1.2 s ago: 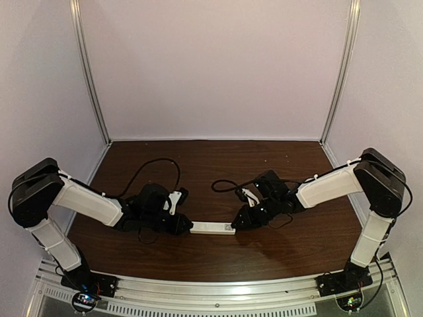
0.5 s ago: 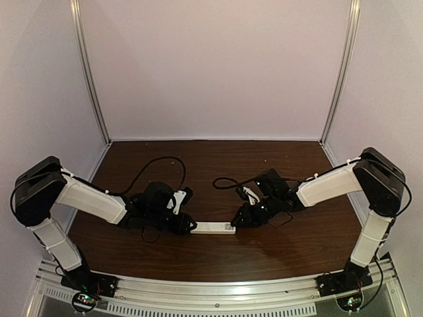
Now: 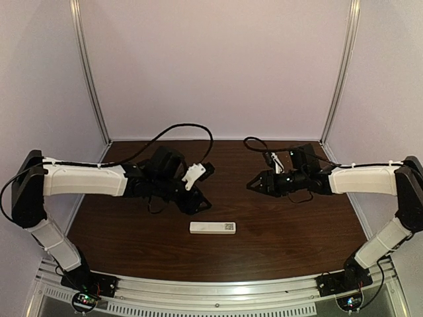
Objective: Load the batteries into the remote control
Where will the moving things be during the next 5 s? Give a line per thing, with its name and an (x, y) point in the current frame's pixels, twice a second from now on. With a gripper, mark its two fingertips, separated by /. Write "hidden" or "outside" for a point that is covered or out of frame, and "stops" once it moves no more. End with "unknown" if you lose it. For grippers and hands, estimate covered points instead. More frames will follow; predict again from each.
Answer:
white remote control: (213, 228) (213, 228) (213, 228) (218, 224) (226, 199) (233, 171) (233, 167) (235, 163) (239, 178) (243, 203) (244, 218)
left gripper: (210, 207)/(211, 205) (218, 229)/(220, 221) (220, 233)/(221, 222) (225, 229)/(224, 219) (231, 203)/(232, 191) (236, 174)/(238, 160) (235, 171)/(235, 156) (223, 172)/(224, 151) (200, 169)/(193, 151) (189, 171)/(177, 156) (184, 172)/(170, 159)
right gripper: (247, 188)/(247, 186) (270, 176)/(271, 174) (272, 180)/(273, 178) (274, 178)/(275, 176) (261, 166)/(262, 158) (245, 153)/(246, 138) (234, 160)/(246, 144) (234, 154)/(247, 140) (234, 169)/(246, 159) (234, 196)/(245, 189) (234, 212)/(245, 207)

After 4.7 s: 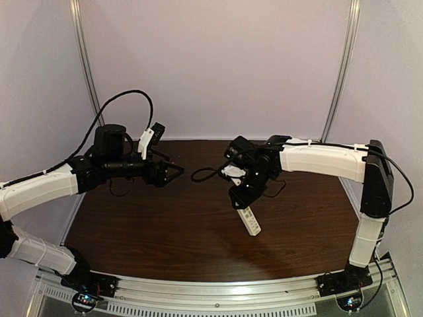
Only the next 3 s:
white remote control: (245, 215) (243, 219) (242, 223) stops
left gripper: (184, 172)/(170, 158) (184, 172)/(170, 159) (183, 171)/(169, 159) (182, 169)/(174, 163) (180, 168)/(178, 166) (176, 165)/(175, 163) (167, 158)/(166, 156)
right gripper: (234, 208)/(245, 203) (233, 214)/(243, 209) (229, 219)/(239, 213) (229, 222)/(238, 216) (226, 224)/(237, 216) (213, 211)/(221, 208) (258, 164)/(259, 162)

